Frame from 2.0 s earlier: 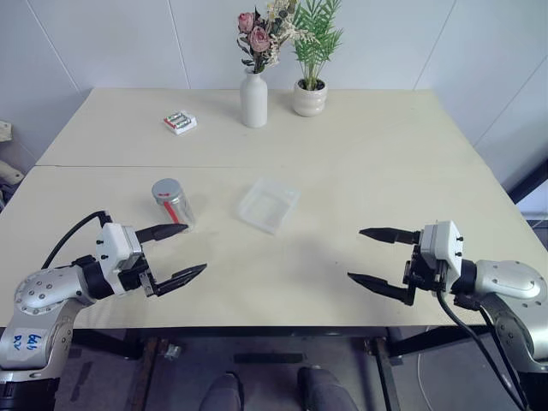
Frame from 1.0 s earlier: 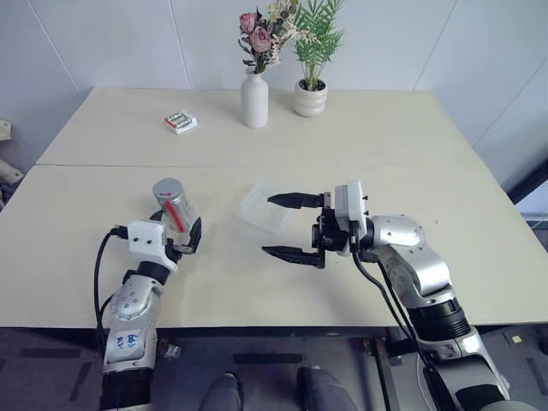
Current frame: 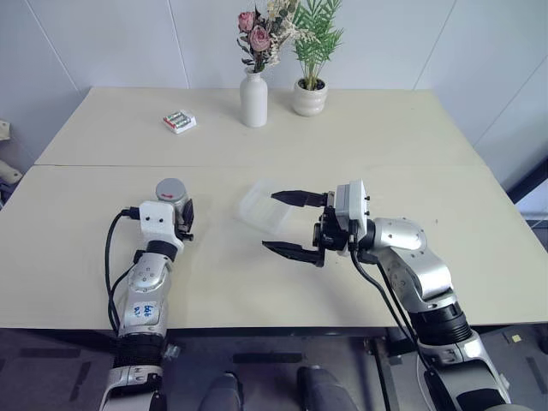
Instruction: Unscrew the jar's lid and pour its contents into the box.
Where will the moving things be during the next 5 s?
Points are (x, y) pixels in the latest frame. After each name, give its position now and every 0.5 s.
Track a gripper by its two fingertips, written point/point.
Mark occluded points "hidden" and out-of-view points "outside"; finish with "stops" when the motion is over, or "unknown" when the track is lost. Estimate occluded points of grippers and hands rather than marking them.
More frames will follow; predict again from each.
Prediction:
silver jar with red stripe: (177, 208) (211, 204) (240, 212) (253, 221) (253, 221) (254, 222) (267, 242) (265, 246) (255, 241) (246, 240) (247, 243)
gray lid with red mark: (170, 190) (204, 186) (235, 193) (250, 200) (250, 200) (251, 201) (266, 220) (264, 224) (253, 220) (243, 219) (245, 221)
left gripper: (161, 197)/(191, 199) (205, 193)/(233, 201) (235, 201)/(253, 223) (247, 208)/(265, 232) (247, 208)/(265, 232) (251, 208)/(271, 230) (272, 227)/(286, 253) (272, 232)/(283, 261) (262, 227)/(273, 256) (253, 224)/(267, 251) (255, 227)/(269, 254)
right gripper: (271, 195)/(261, 242) (269, 181)/(253, 224) (254, 176)/(233, 215) (247, 181)/(223, 213) (250, 176)/(224, 210) (247, 182)/(229, 207) (250, 204)/(250, 234) (250, 210)/(259, 248) (248, 203)/(261, 249) (242, 189)/(250, 236) (224, 194)/(224, 239)

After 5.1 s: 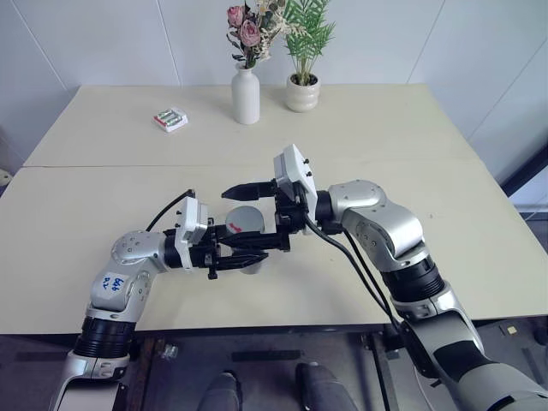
right gripper: (221, 195)/(218, 240) (243, 193)/(239, 233) (272, 190)/(266, 226) (286, 193)/(281, 226) (258, 197)/(254, 234) (230, 201)/(227, 242) (244, 201)/(241, 241) (278, 185)/(271, 219) (260, 183)/(255, 223) (234, 201)/(228, 242) (238, 202)/(231, 242)

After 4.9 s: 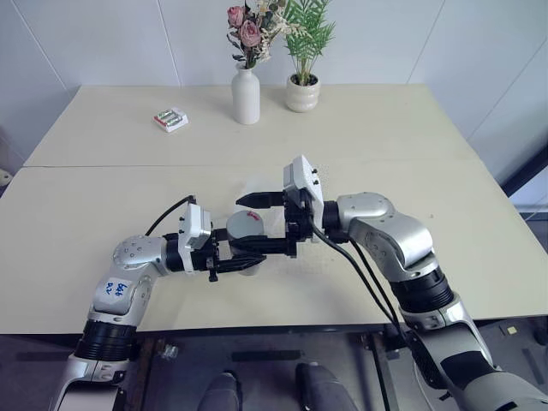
gray lid with red mark: (245, 226) (244, 224) (243, 223) (246, 226) (246, 227) (247, 226) (248, 225) (247, 225) (247, 225) (247, 224) (244, 175)
right gripper: (235, 202)/(229, 242) (247, 200)/(242, 239) (269, 192)/(262, 228) (279, 189)/(273, 224) (265, 196)/(264, 234) (235, 205)/(234, 247) (232, 206)/(228, 246) (231, 208)/(228, 241) (231, 207)/(230, 240) (231, 210)/(230, 239) (230, 161)/(223, 183)

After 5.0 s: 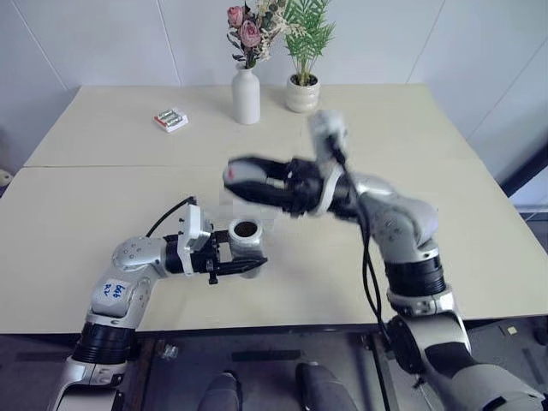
silver jar with red stripe: (247, 247) (245, 249) (244, 243) (232, 222) (217, 183) (221, 149) (223, 116) (248, 110) (253, 118) (240, 131) (169, 145)
gray lid with red mark: (244, 175) (346, 139) (376, 199) (377, 214) (377, 212) (383, 211) (382, 212) hidden hidden hidden (378, 212)
left gripper: (255, 233)/(268, 259) (254, 236)/(265, 262) (252, 230)/(265, 255) (238, 211)/(256, 233) (217, 175)/(240, 194) (216, 142)/(238, 162) (225, 129)/(232, 96) (246, 103)/(267, 106) (254, 104)/(271, 115) (239, 141)/(248, 117) (159, 142)/(184, 139)
right gripper: (230, 161)/(223, 183) (340, 124)/(325, 145) (376, 188)/(358, 197) (372, 186)/(348, 204) (335, 175)/(319, 205) (292, 197)/(280, 228) (300, 200)/(286, 229) (328, 187)/(311, 215) (323, 183)/(304, 210) (320, 178)/(301, 205) (310, 163)/(294, 198)

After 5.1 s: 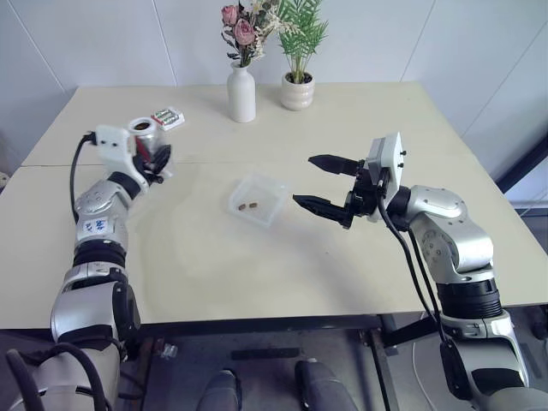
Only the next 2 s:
silver jar with red stripe: (152, 148) (123, 164) (116, 180) (112, 190) (108, 194)
left gripper: (140, 140)/(170, 145) (109, 155)/(144, 158) (103, 173)/(140, 174) (82, 188)/(123, 190) (108, 203)/(140, 230)
right gripper: (307, 159)/(292, 197) (309, 160)/(294, 201) (307, 163)/(294, 206) (308, 167)/(295, 210) (325, 188)/(317, 232)

